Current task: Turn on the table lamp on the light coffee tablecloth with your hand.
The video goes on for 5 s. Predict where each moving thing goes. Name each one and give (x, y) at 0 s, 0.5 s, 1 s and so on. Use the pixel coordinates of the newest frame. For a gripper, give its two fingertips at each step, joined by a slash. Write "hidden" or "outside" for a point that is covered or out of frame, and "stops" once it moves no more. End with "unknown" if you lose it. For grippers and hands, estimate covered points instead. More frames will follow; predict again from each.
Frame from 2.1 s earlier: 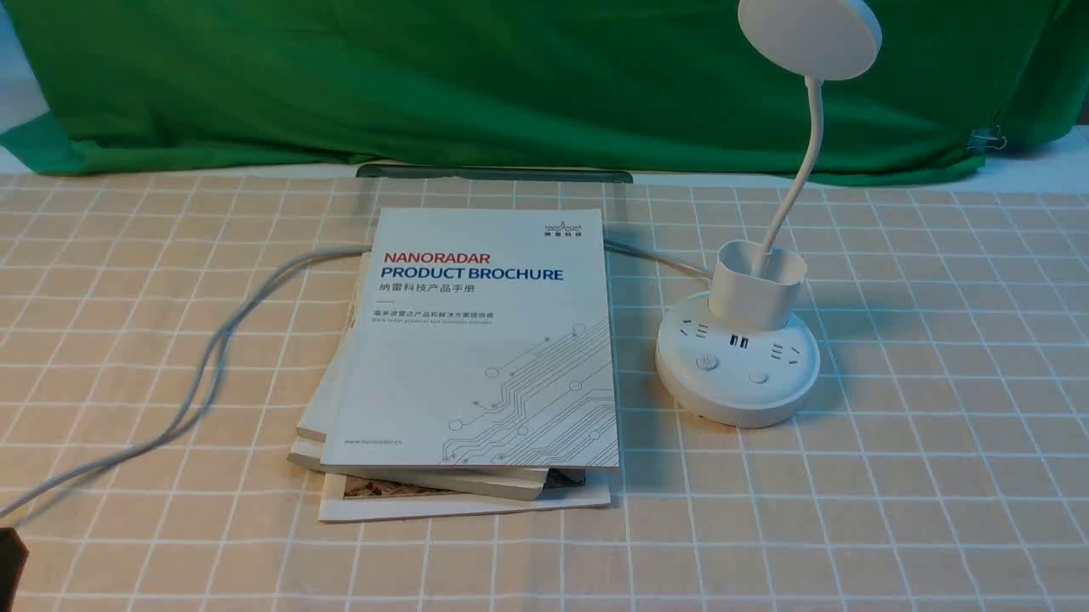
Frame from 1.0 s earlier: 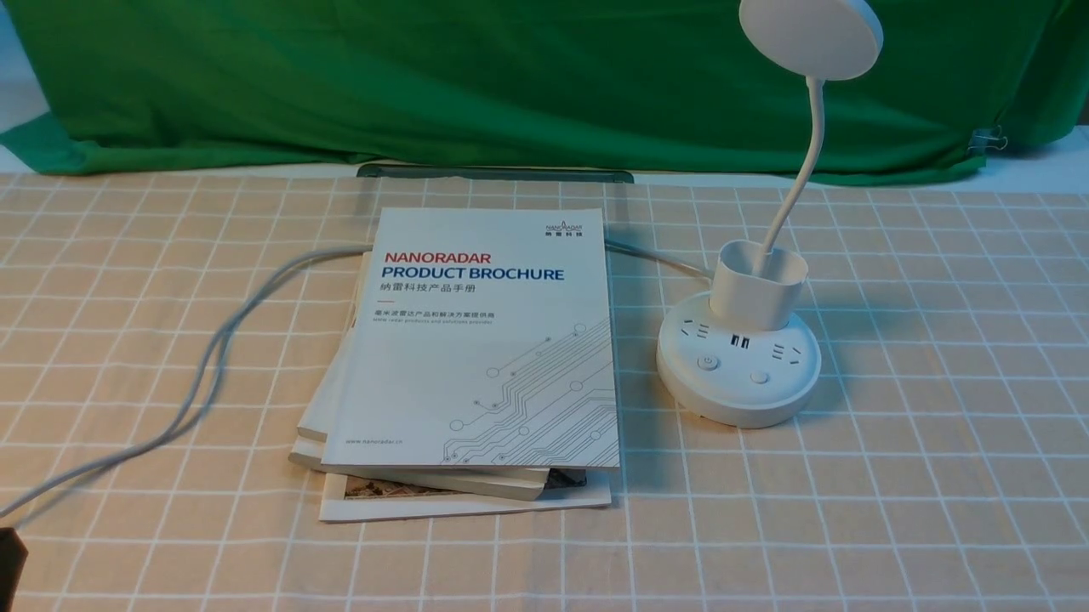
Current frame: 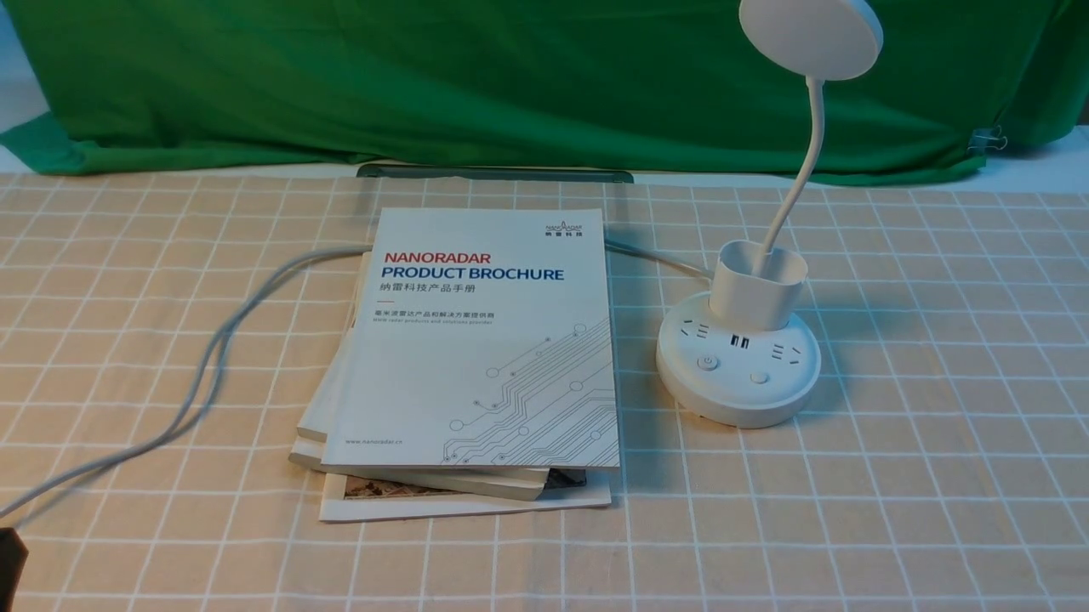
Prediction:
robot's right gripper: outside outside (1003, 336)/(1008, 334) (796, 353)/(799, 351) (761, 373)/(763, 371) (758, 374)/(760, 372) (758, 374)/(760, 372) (755, 360)/(758, 358) (751, 363)/(754, 361) (760, 354)/(763, 352) (774, 362)/(777, 360)

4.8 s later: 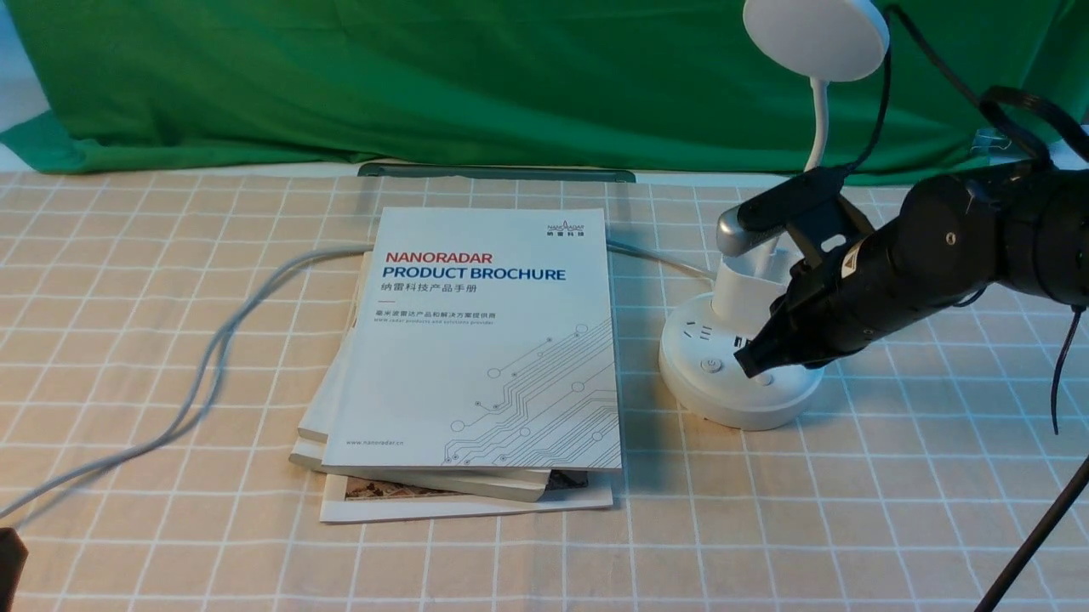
robot's right gripper: (774, 343)/(777, 341) (767, 360)/(770, 358) (763, 371)/(766, 369) (777, 325)/(780, 324) (1006, 321)/(1013, 318) outside outside outside outside outside outside

